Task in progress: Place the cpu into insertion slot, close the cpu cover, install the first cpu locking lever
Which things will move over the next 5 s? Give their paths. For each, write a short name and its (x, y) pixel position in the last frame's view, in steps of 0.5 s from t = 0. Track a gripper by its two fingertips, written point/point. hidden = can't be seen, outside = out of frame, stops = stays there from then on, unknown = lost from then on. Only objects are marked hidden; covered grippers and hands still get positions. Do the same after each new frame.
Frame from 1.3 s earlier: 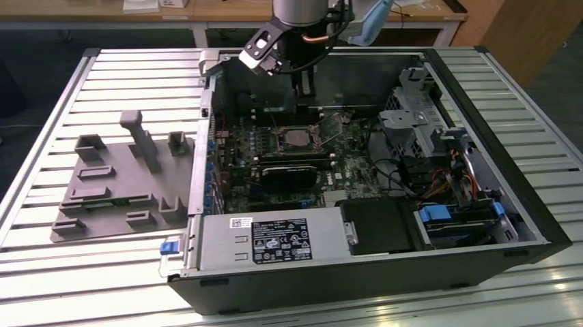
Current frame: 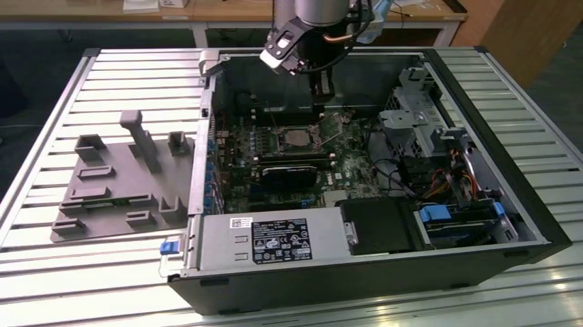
gripper: (317, 116)/(317, 116) (326, 115)/(326, 115) (336, 115)/(336, 115) (344, 115)/(344, 115) (349, 115)/(349, 115) (352, 116)/(352, 116) (351, 119)/(351, 119) (350, 122)/(350, 122) (350, 125)/(350, 125) stops

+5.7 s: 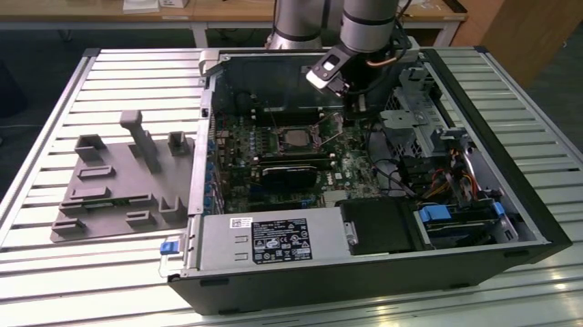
metal CPU socket cover: (331, 129) (329, 128) (327, 127) (326, 127) (325, 127) (322, 126) (318, 125) (313, 125) (308, 129) (302, 134) (298, 138)
gripper: (346, 129)/(346, 129) (343, 129)/(343, 129) (339, 129)/(339, 129) (337, 130)/(337, 129) (337, 130)/(337, 129) (332, 130)/(332, 130) (326, 130)/(326, 130) (321, 130)/(321, 130) (318, 131)/(318, 131) stops

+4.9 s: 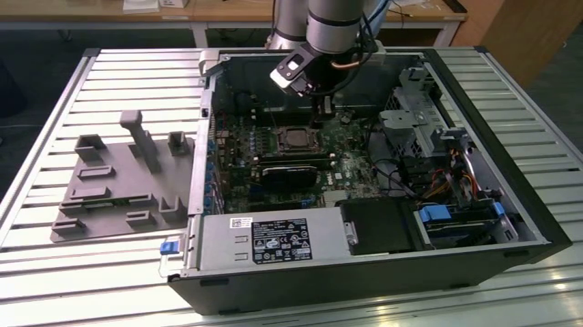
gripper: (316, 131)/(316, 131) (312, 132)/(312, 132) (305, 134)/(305, 134) (301, 135)/(301, 135) stops

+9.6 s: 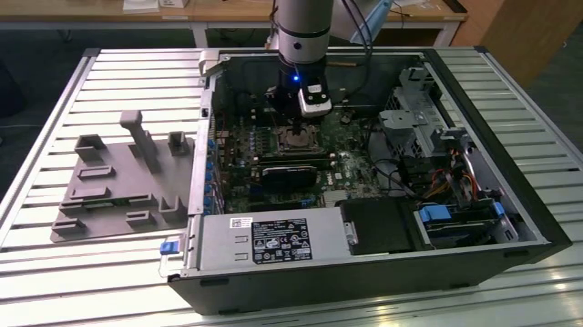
gripper: (298, 135)/(298, 135) (298, 135)/(298, 135) (298, 135)/(297, 135) (298, 134)/(298, 134) (298, 131)/(298, 131) (299, 128)/(299, 128) (299, 128)/(299, 128) (299, 128)/(299, 128) (299, 128)/(298, 128) (294, 128)/(294, 128) (286, 129)/(286, 129)

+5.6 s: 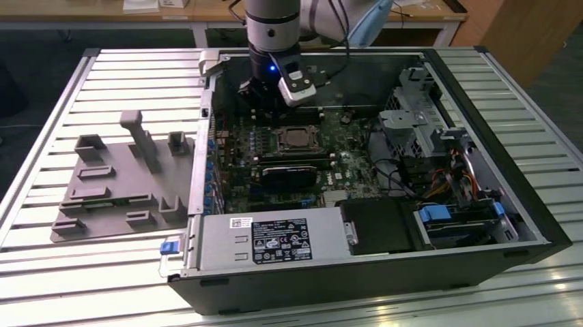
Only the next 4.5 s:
thin metal locking lever: (273, 118) (273, 118) (273, 118) (273, 118) (273, 118) (273, 118) (273, 118) (274, 118) (277, 116) (287, 120)
gripper: (277, 129)/(277, 129) (271, 130)/(271, 130) (269, 128)/(269, 128) (268, 126)/(268, 126) (266, 123)/(266, 123) (264, 119)/(264, 119) (264, 119)/(264, 119) (267, 119)/(267, 119) (274, 119)/(273, 119) (281, 118)/(281, 118)

